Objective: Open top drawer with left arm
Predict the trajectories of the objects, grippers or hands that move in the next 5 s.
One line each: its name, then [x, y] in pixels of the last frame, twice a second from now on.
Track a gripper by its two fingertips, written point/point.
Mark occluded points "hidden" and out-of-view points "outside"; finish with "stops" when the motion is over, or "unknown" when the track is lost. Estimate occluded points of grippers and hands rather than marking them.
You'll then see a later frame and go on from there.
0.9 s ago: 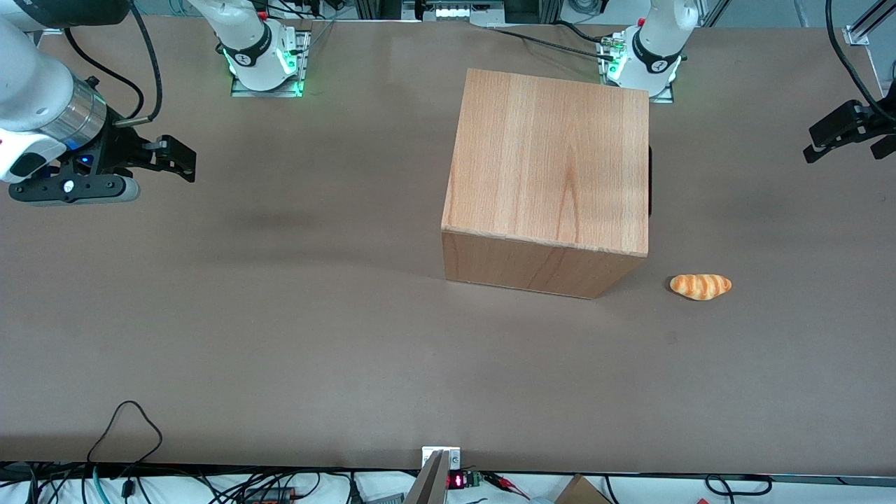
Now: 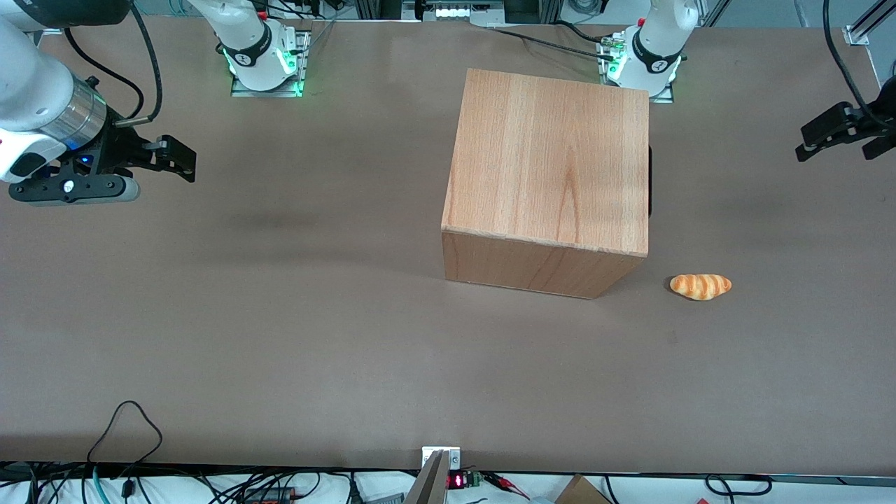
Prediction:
wooden top drawer with black handle: [575, 188] [575, 188] [575, 188] [575, 188] [575, 188] [575, 188] [580, 188] [594, 189] [628, 192] [667, 196] [700, 199]
right gripper: [799, 157]/[867, 155] [753, 166]/[798, 169] [707, 174]/[730, 182] [661, 183]/[661, 196] [651, 182]/[651, 195] [649, 181]/[649, 192] [653, 183]/[653, 192] [666, 188]/[666, 197] [701, 195]/[701, 202] [742, 200]/[742, 208] [775, 205]/[775, 212]

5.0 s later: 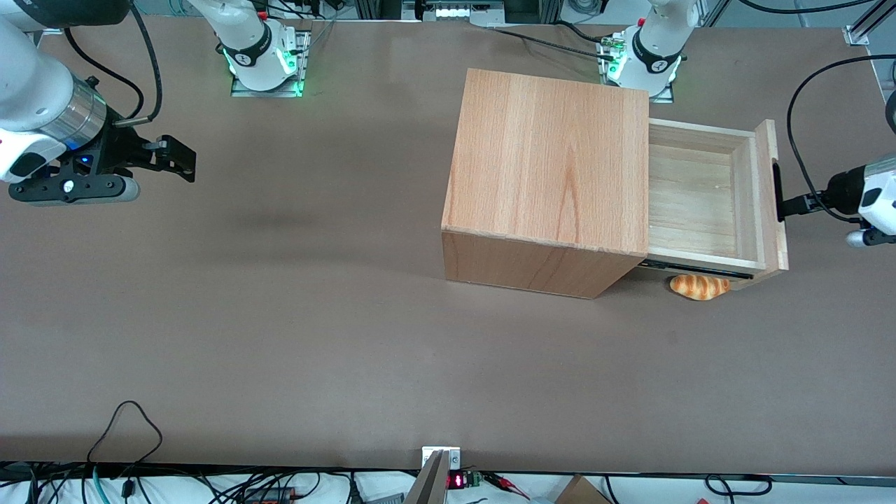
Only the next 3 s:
right gripper: [778, 206]/[778, 213] [788, 210]/[788, 216] [813, 200]/[840, 205] [838, 189]/[893, 193] [823, 181]/[885, 186] [807, 172]/[873, 177] [797, 165]/[864, 169]

